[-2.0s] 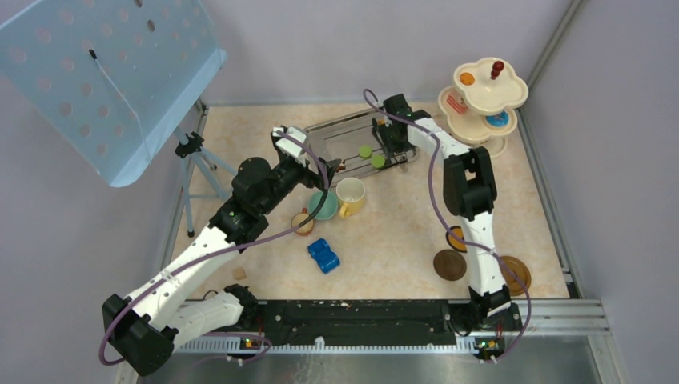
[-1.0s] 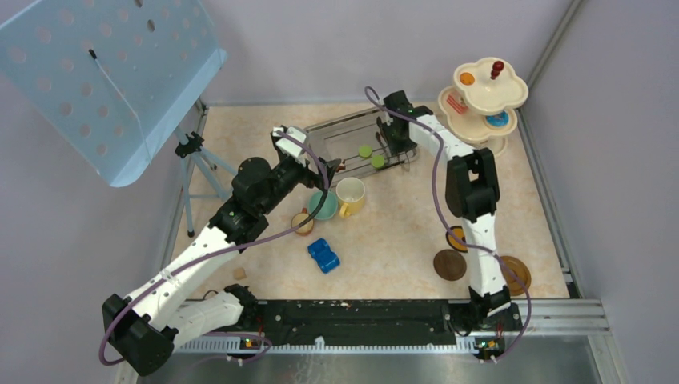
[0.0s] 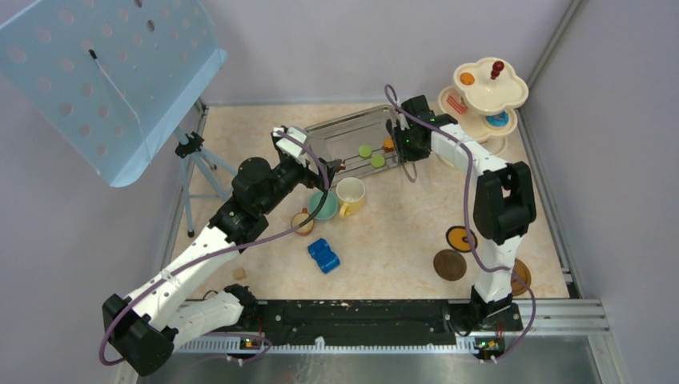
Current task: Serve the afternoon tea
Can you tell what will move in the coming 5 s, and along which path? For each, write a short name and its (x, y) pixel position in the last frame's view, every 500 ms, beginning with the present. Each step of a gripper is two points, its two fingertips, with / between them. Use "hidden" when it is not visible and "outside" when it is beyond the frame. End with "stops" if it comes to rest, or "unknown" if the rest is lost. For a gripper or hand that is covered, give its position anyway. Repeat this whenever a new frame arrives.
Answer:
black-tipped metal tongs: (401, 148) (400, 155) (397, 162) (397, 157) (403, 139) (420, 127) (414, 149) (409, 155) (405, 157) stops
robot's right gripper: (401, 162)/(411, 160) (401, 166)/(413, 163) (398, 174)/(409, 170) (400, 171)/(409, 167) (402, 150)/(411, 148) (414, 139)/(423, 139) (411, 165)/(420, 164) (408, 164)/(419, 162) (404, 167)/(415, 163) stops

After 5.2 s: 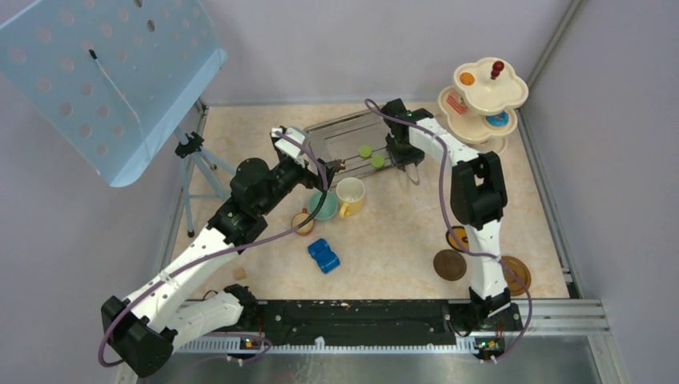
black-tipped metal tongs: (402, 158) (406, 142) (446, 120) (485, 118) (507, 128) (509, 120) (506, 116) (503, 121) (499, 129) (500, 123) (503, 112)
orange flower-shaped cookie: hidden (402, 105) (446, 88) (491, 83) (515, 95) (515, 87) (503, 97) (503, 98) (505, 98) hidden hidden
robot's right gripper: (405, 169)/(413, 165) (403, 160)/(412, 158) (440, 128)/(452, 128) (487, 140)/(499, 142) (502, 142)/(514, 144) (502, 133)/(513, 135) (500, 129)/(514, 132) (488, 131)/(501, 132) (492, 145)/(503, 148) (493, 142)/(504, 144) (496, 123)/(507, 125)

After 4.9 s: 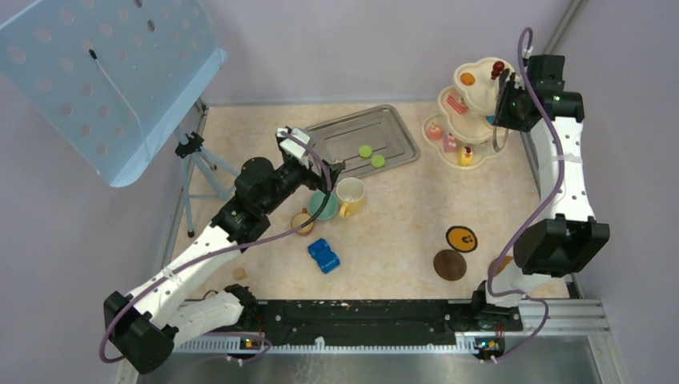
black-tipped metal tongs: (503, 110) (507, 123) (496, 117) (429, 143) (400, 164) (389, 176) (384, 177) (384, 176) (396, 161) (433, 131) (474, 118)
robot's right gripper: (496, 123)/(507, 125) (500, 135)/(511, 137) (493, 129)/(503, 131) (425, 154)/(435, 152) (395, 185)/(404, 183) (392, 189)/(404, 185) (384, 187)/(396, 181) (389, 188)/(398, 183) (393, 174)/(402, 170) (438, 137)/(450, 135) (475, 130)/(488, 130)

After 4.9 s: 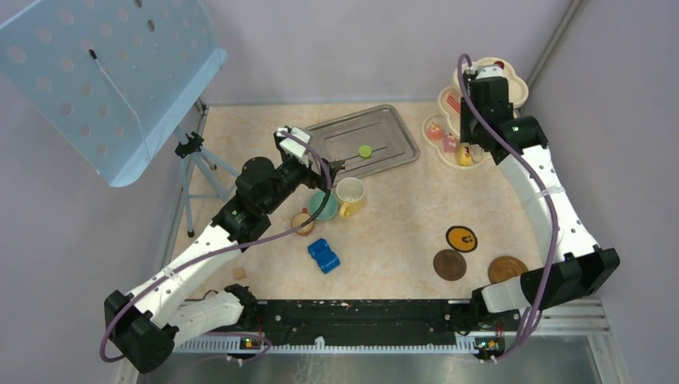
black-tipped metal tongs: (472, 119) (487, 111) (483, 115) (478, 117) (452, 120) (407, 133) (389, 154) (376, 170) (376, 175) (377, 175) (384, 169)
green round cookie: hidden (489, 76) hidden hidden hidden (480, 95) stops
robot's right gripper: (470, 131)/(483, 130) (481, 123)/(494, 123) (480, 128)/(492, 129) (475, 129)/(492, 130) (458, 126)/(474, 125) (395, 153)/(407, 147) (384, 174)/(396, 168) (380, 182)/(391, 176) (380, 187)/(389, 181) (381, 185)/(389, 181) (388, 178)/(396, 174)

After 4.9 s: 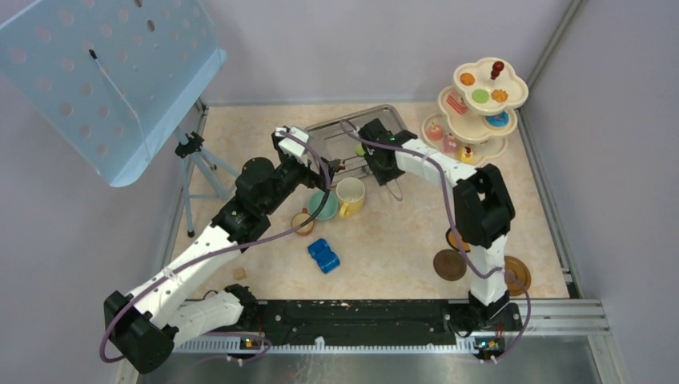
black-tipped metal tongs: (380, 173) (388, 163) (380, 165) (373, 167) (373, 172) (374, 170) (379, 167) (407, 144) (460, 122) (519, 113) (516, 99)
green round cookie: (362, 150) (362, 150) (362, 150) hidden hidden hidden hidden hidden hidden hidden (527, 69)
robot's right gripper: (385, 181)/(394, 177) (393, 165)/(401, 162) (382, 173)/(391, 169) (376, 177)/(386, 171) (378, 182)/(388, 176) (381, 178)/(389, 172) (383, 179)/(391, 174) (402, 161)/(412, 158) (465, 129)/(477, 128) (521, 125)/(534, 128) (507, 113)/(518, 117)

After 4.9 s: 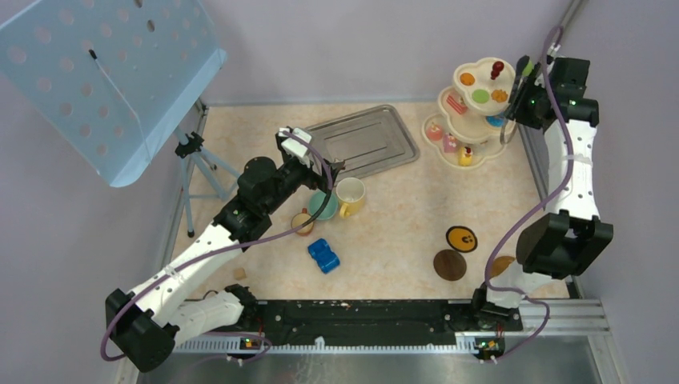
black-tipped metal tongs: (517, 100) (510, 89) (507, 90) (507, 90) (508, 91) (511, 85) (400, 133) (361, 162) (360, 171) stops
green round cookie: (527, 70) (522, 62) (516, 65) (514, 66) (502, 74) stops
robot's left gripper: (313, 144)/(342, 162) (313, 144)/(342, 162) (313, 144)/(342, 162) (313, 144)/(342, 162) (313, 144)/(342, 162) (313, 144)/(342, 162) (283, 138)/(317, 151) (247, 137)/(285, 142) stops
robot's right gripper: (507, 114)/(517, 118) (501, 104)/(510, 108) (497, 104)/(505, 108) (496, 105)/(505, 109) (495, 104)/(507, 109) (498, 96)/(511, 99) (382, 144)/(391, 137) (366, 177)/(374, 168) (368, 179)/(375, 169) (369, 181)/(376, 170) (369, 184)/(375, 176)

